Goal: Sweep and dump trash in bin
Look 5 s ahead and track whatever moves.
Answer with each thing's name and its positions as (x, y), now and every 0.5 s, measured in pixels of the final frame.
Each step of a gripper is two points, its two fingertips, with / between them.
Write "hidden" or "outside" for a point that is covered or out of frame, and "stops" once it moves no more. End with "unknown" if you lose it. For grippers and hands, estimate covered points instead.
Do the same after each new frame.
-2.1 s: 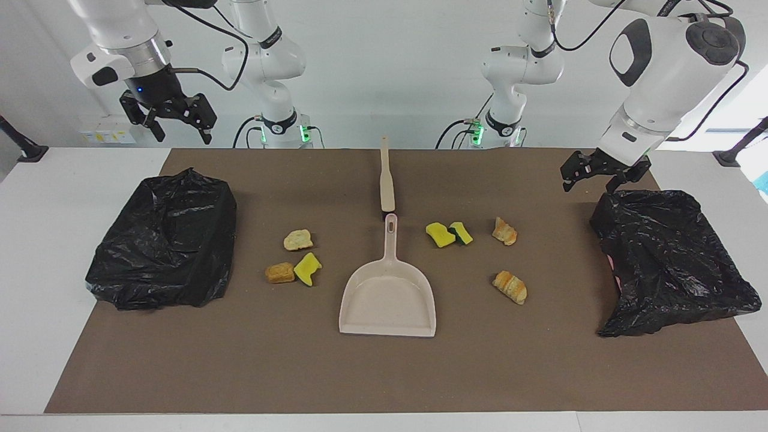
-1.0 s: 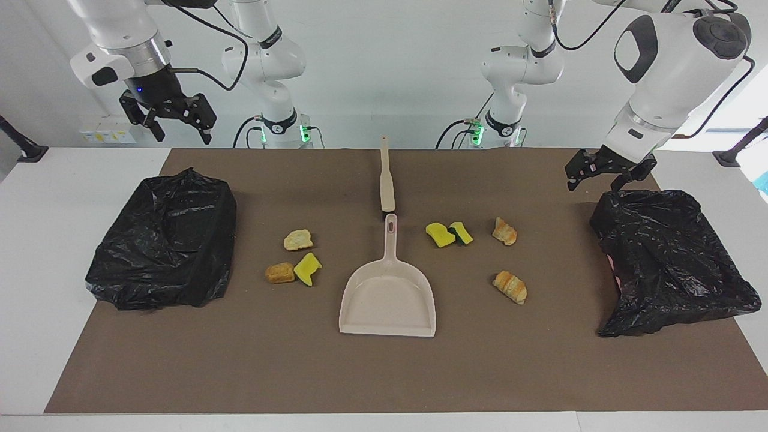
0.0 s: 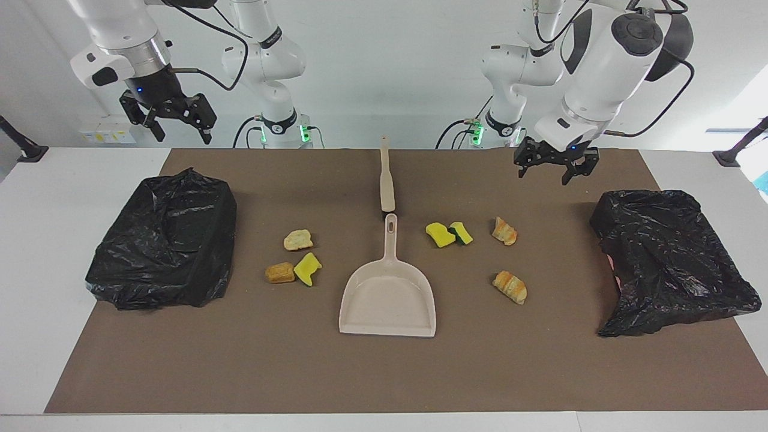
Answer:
beige hand brush: (386, 181) (386, 181) (386, 181) (386, 181) (386, 181) (384, 183) (395, 189) (434, 200) (486, 222) (526, 248) (554, 277)
robot's left gripper: (502, 166)/(541, 174) (451, 158)/(486, 167) (401, 157)/(432, 163) (371, 150)/(399, 154) (368, 154)/(395, 157) (374, 158)/(388, 160) (387, 160)/(395, 161) (420, 166)/(428, 165) (483, 185)/(492, 186) (524, 207)/(534, 209) (549, 237)/(559, 239)
robot's right gripper: (163, 139)/(207, 141) (164, 139)/(207, 142) (164, 139)/(207, 142) (164, 139)/(207, 142) (164, 139)/(207, 142) (164, 139)/(207, 142) (164, 139)/(207, 142) (173, 141)/(216, 144) (258, 182)/(298, 185) (332, 224)/(368, 227) (364, 240)/(398, 240)

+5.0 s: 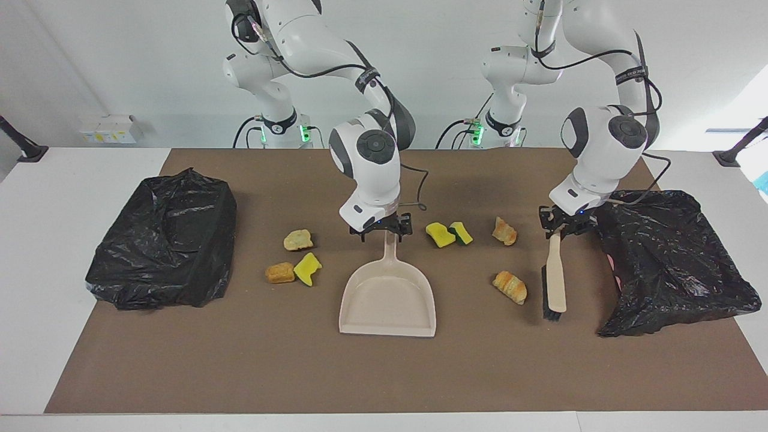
beige hand brush: (554, 277) (534, 265) (514, 252) (543, 253) (544, 244) (519, 230) (491, 228) (452, 221) (425, 214) (454, 224) (459, 227)
beige dustpan: (388, 294) (391, 294) (394, 294) (410, 275) (385, 234) (382, 220) (398, 223) (404, 223) (404, 223) (396, 226) (333, 210)
yellow sponge piece: (440, 234) (440, 234) (440, 234) (440, 234) (440, 234) (440, 234) (435, 233) (403, 227) (391, 225) (379, 226) (313, 208)
yellow-green sponge piece: (460, 233) (460, 233) (460, 233) (460, 233) (460, 233) (460, 233) (452, 228) (421, 209) (393, 207) (379, 208) (316, 188)
small croissant piece: (504, 232) (504, 232) (504, 232) (504, 232) (504, 232) (496, 229) (478, 224) (439, 215) (411, 212) (401, 211) (345, 193)
striped croissant piece: (510, 287) (496, 269) (481, 251) (481, 252) (481, 252) (481, 252) (470, 249) (429, 236) (407, 233) (396, 236) (331, 221)
robot's left gripper: (549, 237)/(559, 239) (543, 246)/(552, 250) (538, 223)/(545, 229) (560, 218)/(569, 223) (546, 205)/(555, 207) (510, 194)/(519, 194) (484, 193)/(493, 194) (451, 189)/(460, 190) (418, 179)/(427, 181) (452, 189)/(460, 191) (461, 196)/(470, 197)
robot's right gripper: (364, 240)/(398, 240) (370, 243)/(401, 243) (382, 245)/(393, 244) (377, 230)/(387, 225) (337, 205)/(344, 197) (332, 204)/(336, 195) (352, 207)/(355, 199) (360, 206)/(364, 198) (360, 206)/(364, 198) (356, 206)/(361, 198) (287, 182)/(296, 174)

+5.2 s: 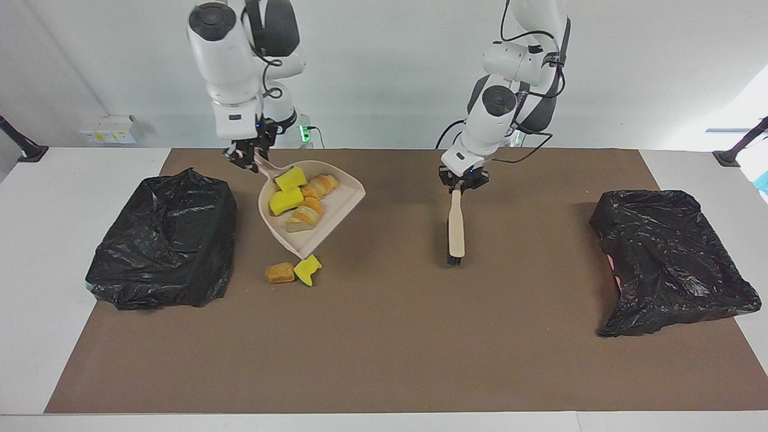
beige hand brush: (456, 227) (422, 205) (415, 196) (412, 192) stops
beige dustpan: (307, 203) (193, 182) (144, 185) (138, 193) (133, 195) (126, 197) (121, 198) (123, 198) (132, 191) (131, 189) (130, 184)
yellow sponge piece: (286, 200) (174, 180) (127, 184) (126, 195) (136, 198) (142, 202) (142, 204) (145, 204) (154, 195) (162, 198) (171, 210)
yellow-green sponge piece: (290, 179) (178, 158) (129, 162) (126, 173) (135, 177) (161, 189) (178, 196) stops
small croissant piece: (322, 185) (212, 164) (164, 171) (163, 181) (173, 187) (187, 196) (198, 200) stops
striped croissant piece: (305, 214) (196, 192) (151, 197) (151, 208) (179, 219) (196, 227) stops
robot's left gripper: (451, 193)/(460, 194) (417, 173)/(425, 174) (405, 167)/(414, 167) (403, 168)/(423, 167) (449, 191)/(477, 185) (505, 205)/(536, 203) (561, 210)/(595, 209) (583, 184)/(620, 184) (589, 175)/(628, 175) stops
robot's right gripper: (255, 171)/(264, 163) (137, 152)/(147, 144) (80, 156)/(90, 147) (71, 167)/(79, 158) (65, 171)/(71, 161) (59, 176)/(64, 166) (50, 179)/(53, 168) (64, 174)/(67, 163) (86, 161)/(90, 150) (81, 156)/(83, 144) (95, 160)/(96, 147)

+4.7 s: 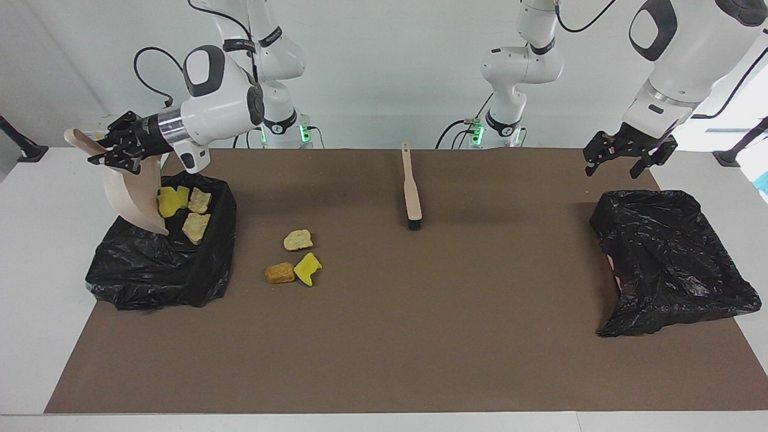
beige dustpan: (131, 188) (130, 181) (202, 176) (270, 191) (331, 238) (387, 284) (413, 307) stops
yellow sponge piece: (169, 202) (173, 217) stops
robot's left gripper: (591, 173)/(633, 174) (591, 172)/(632, 174) (589, 172)/(630, 174) (588, 171)/(630, 173) (588, 171)/(630, 173) (588, 171)/(629, 173) (587, 171)/(629, 173) (587, 171)/(628, 173) (569, 173)/(610, 177) (528, 188)/(568, 196) (492, 214)/(530, 224)
robot's right gripper: (91, 160)/(92, 148) (88, 148)/(90, 136) (125, 108)/(133, 99) (224, 138)/(235, 133) (316, 185)/(328, 184) (383, 228)/(395, 228) (407, 256)/(419, 257) (405, 259)/(428, 259) (401, 211)/(437, 209) (402, 164)/(434, 161) (393, 154)/(421, 150)

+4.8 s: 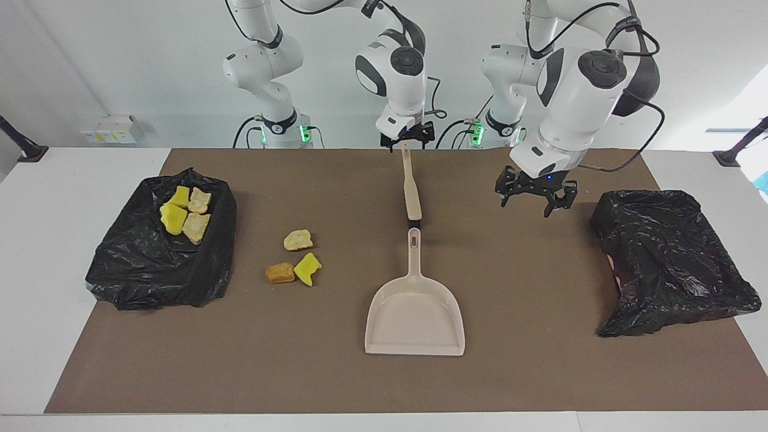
beige hand brush: (412, 191) (412, 191) (412, 191) (410, 190) (391, 186) (341, 186) (280, 213) (256, 243) (272, 246) (307, 238) (339, 228)
beige dustpan: (415, 312) (415, 312) (415, 312) (415, 312) (414, 313) (417, 316) (426, 314) (417, 293) (401, 270) (391, 259) (386, 254)
pale bread piece: (298, 240) (298, 240) (298, 240) (298, 240) (298, 240) (298, 240) (298, 240) (298, 240) (299, 239) (322, 234) (350, 228)
golden-brown bread piece: (280, 274) (280, 274) (280, 274) (280, 274) (280, 274) (280, 274) (280, 274) (280, 274) (295, 270) (326, 266) (351, 262)
yellow-green sponge piece: (307, 269) (307, 269) (307, 269) (307, 269) (307, 269) (307, 269) (307, 269) (307, 269) (320, 265) (345, 253) (370, 241)
robot's left gripper: (506, 205)/(545, 214) (464, 226)/(501, 236) (424, 241)/(460, 248) (400, 252)/(434, 257) (410, 258)/(423, 260) (418, 261)/(430, 263) (449, 261)/(461, 267) (459, 254)/(466, 264) (447, 243)/(451, 253) (434, 231)/(438, 241) (429, 232)/(433, 241)
robot's right gripper: (392, 151)/(422, 148) (393, 161)/(421, 156) (397, 167)/(419, 162) (403, 166)/(411, 164) (382, 158)/(390, 157) (331, 146)/(340, 144) (270, 173)/(279, 172) (240, 212)/(250, 211) (267, 209)/(276, 208) (303, 203)/(312, 202) (342, 197)/(351, 197)

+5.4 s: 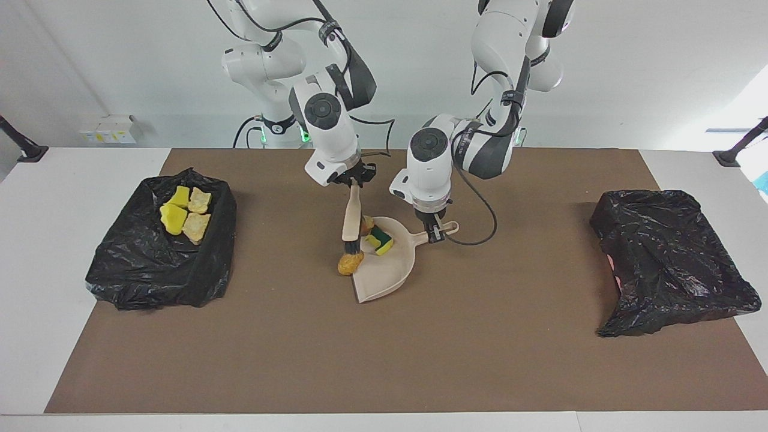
beige hand brush: (352, 218) (322, 230) (329, 238) (351, 230) (335, 195) (367, 175) (380, 184) (383, 191) stops
beige dustpan: (386, 254) (394, 262) (405, 271) (414, 277) (421, 276) (443, 274) (502, 266) (579, 260) (646, 245) (700, 236) (732, 236)
pale bread piece: (365, 227) (375, 239) (387, 246) (399, 251) (410, 251) (437, 252) (496, 244) (570, 236) (633, 221) (683, 215) (684, 223)
golden-brown bread piece: (350, 262) (358, 267) (370, 273) (381, 276) (397, 273) (439, 276) (498, 268) (576, 260) (642, 244) (690, 236) (700, 245)
yellow-green sponge piece: (379, 240) (397, 250) (409, 260) (418, 267) (427, 272) (453, 277) (515, 270) (593, 259) (660, 242) (718, 233) (745, 234)
robot's left gripper: (429, 232)/(432, 241) (435, 238)/(439, 247) (455, 256)/(458, 266) (461, 265)/(465, 275) (466, 269)/(470, 279) (489, 269)/(493, 279) (555, 258)/(560, 269) (638, 240)/(645, 252) (703, 220)/(711, 231) outside outside
robot's right gripper: (350, 186)/(359, 185) (288, 194)/(297, 192) (315, 210)/(323, 207) (331, 200)/(340, 196) (322, 151)/(332, 151) (360, 143)/(368, 142) (374, 155)/(382, 155) (378, 164)/(386, 163) (378, 164)/(395, 163) (373, 168)/(403, 165) (332, 192)/(365, 192)

